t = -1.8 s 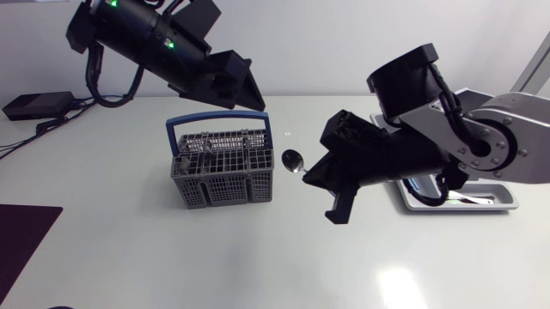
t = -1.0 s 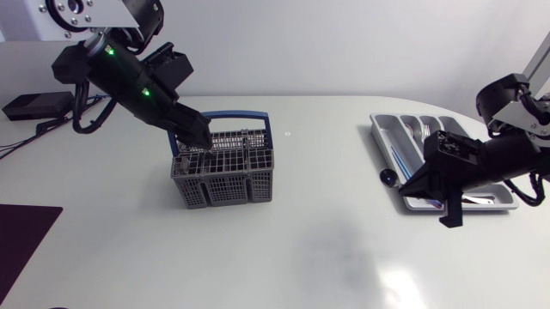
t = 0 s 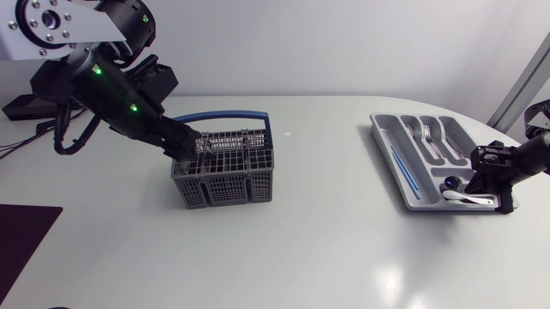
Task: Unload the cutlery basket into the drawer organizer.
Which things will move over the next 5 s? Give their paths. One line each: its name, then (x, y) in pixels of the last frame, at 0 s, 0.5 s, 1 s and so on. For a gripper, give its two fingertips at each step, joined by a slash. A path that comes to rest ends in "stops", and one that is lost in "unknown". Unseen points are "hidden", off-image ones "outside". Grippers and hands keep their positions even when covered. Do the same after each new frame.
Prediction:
robot's left gripper: (160, 149)/(195, 166) (170, 138)/(208, 152) (170, 144)/(212, 151) (176, 155)/(218, 143) (186, 173)/(222, 147) (194, 173)/(222, 147) (204, 166)/(219, 153) (205, 158)/(213, 150) (209, 153)/(211, 152) (210, 152)/(210, 151) (205, 146)/(205, 146)
robot's right gripper: (465, 195)/(465, 195) (474, 202)/(474, 195) (469, 201)/(466, 175) (415, 201)/(411, 165) (357, 219)/(360, 180) (320, 236)/(325, 196) (306, 240)/(312, 200) (301, 239)/(307, 201) stops

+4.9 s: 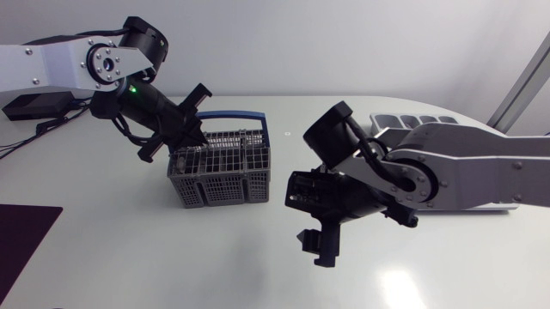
small metal spoon: (209, 157) (210, 157) (207, 147) (212, 144) (222, 146) (239, 154) (245, 154) (257, 155) (277, 157) (297, 158) (370, 167)
robot's left gripper: (206, 147)/(206, 147) (207, 147)/(207, 147) (200, 131)/(201, 131) (190, 119)/(190, 118) (203, 124)/(203, 124) (227, 144)/(227, 143) (232, 142)/(232, 142) (232, 143)/(232, 142) (215, 147)/(228, 101) (180, 148)/(200, 101) (158, 161)/(191, 130)
robot's right gripper: (299, 241)/(305, 204) (297, 243)/(302, 206) (296, 241)/(302, 204) (294, 238)/(301, 199) (268, 214)/(282, 174) (249, 181)/(266, 146) (239, 168)/(247, 150) (239, 162)/(242, 157) (248, 165)/(248, 164) (290, 161)/(290, 161) (356, 172)/(356, 172)

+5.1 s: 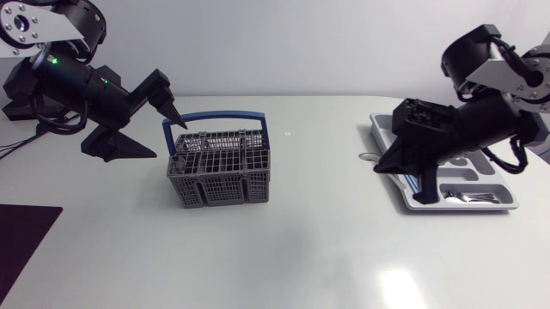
small metal spoon: (385, 169) (414, 179) (444, 188) (467, 196) (467, 196) (467, 196) (467, 196) (467, 196) hidden hidden hidden
robot's left gripper: (155, 162)/(189, 132) (146, 174)/(183, 150) (146, 183)/(184, 166) (147, 181)/(184, 174) (148, 178)/(182, 181) (150, 176)/(179, 186) (149, 179)/(174, 192) (148, 181)/(172, 196) (144, 184)/(168, 200) stops
robot's right gripper: (374, 174)/(374, 174) (447, 194)/(447, 194) (465, 191)/(465, 191) (472, 202)/(469, 189) (424, 199)/(420, 169) (330, 187)/(337, 155) (247, 175)/(268, 149) (209, 162)/(239, 143) (186, 165)/(219, 153) (165, 165)/(197, 156) (164, 174)/(196, 164)

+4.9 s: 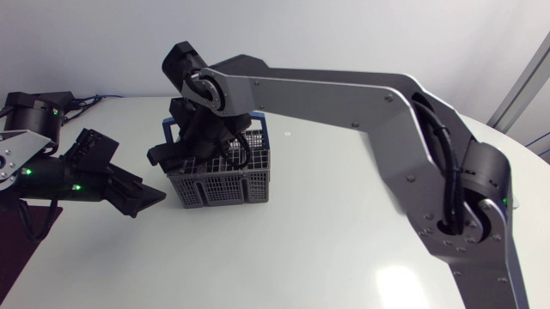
robot's right gripper: (167, 174)/(198, 164) (163, 174)/(192, 164) (166, 167)/(185, 161) (169, 166)/(182, 162) (172, 167)/(184, 164) (179, 166)/(190, 162) (177, 166)/(185, 163) (175, 166)/(177, 166) (171, 164)/(171, 164) (173, 163)/(173, 163) (166, 154)/(166, 154)

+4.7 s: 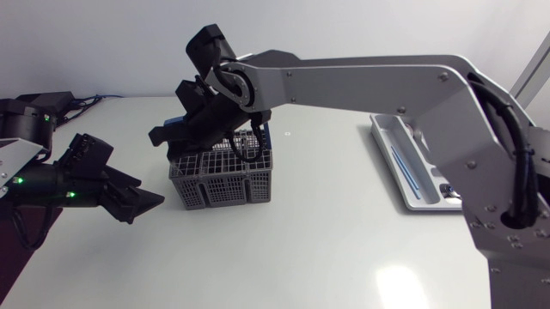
small metal spoon: (180, 173) (176, 165) (174, 135) (245, 126) (347, 142) (446, 156) (468, 172) (473, 189) (475, 196) stops
robot's left gripper: (143, 188)/(166, 207) (142, 187)/(166, 206) (142, 189)/(166, 208) (146, 192)/(169, 212) (145, 193)/(169, 214) (144, 193)/(168, 214) (141, 191)/(166, 212) (139, 191)/(165, 211) (136, 186)/(163, 203) (143, 189)/(169, 203) (142, 180)/(168, 191)
robot's right gripper: (168, 158)/(168, 158) (163, 146)/(163, 146) (167, 112)/(167, 112) (232, 111)/(232, 111) (337, 123)/(337, 123) (439, 147)/(439, 147) (474, 166)/(474, 166) (468, 177)/(476, 176) (435, 165)/(467, 156) (359, 164)/(389, 149) (310, 170)/(336, 153)

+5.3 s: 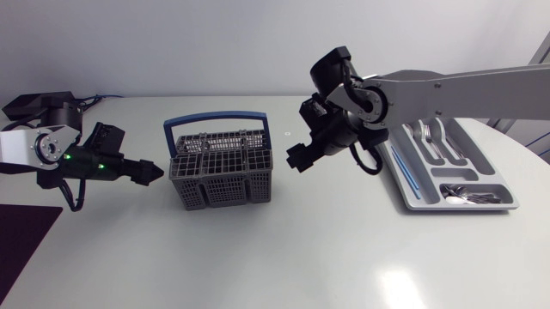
gray cutlery basket with blue handle: (220, 163) (222, 162) (230, 160) (237, 159) stops
robot's left gripper: (141, 172)/(166, 178) (157, 164)/(183, 166) (167, 159)/(193, 162) (173, 157)/(199, 161) (161, 156)/(188, 158) (124, 145)/(156, 147) (104, 149)/(139, 151) (86, 162)/(126, 166) (75, 182)/(119, 187) (70, 189)/(117, 193) (74, 194)/(120, 196)
robot's right gripper: (296, 164)/(322, 148) (277, 164)/(302, 150) (282, 164)/(308, 150) (288, 166)/(314, 151) (299, 160)/(329, 145) (338, 141)/(374, 127) (387, 135)/(430, 121) (424, 149)/(474, 136) (450, 170)/(507, 158) (443, 182)/(499, 177) (432, 192)/(481, 191)

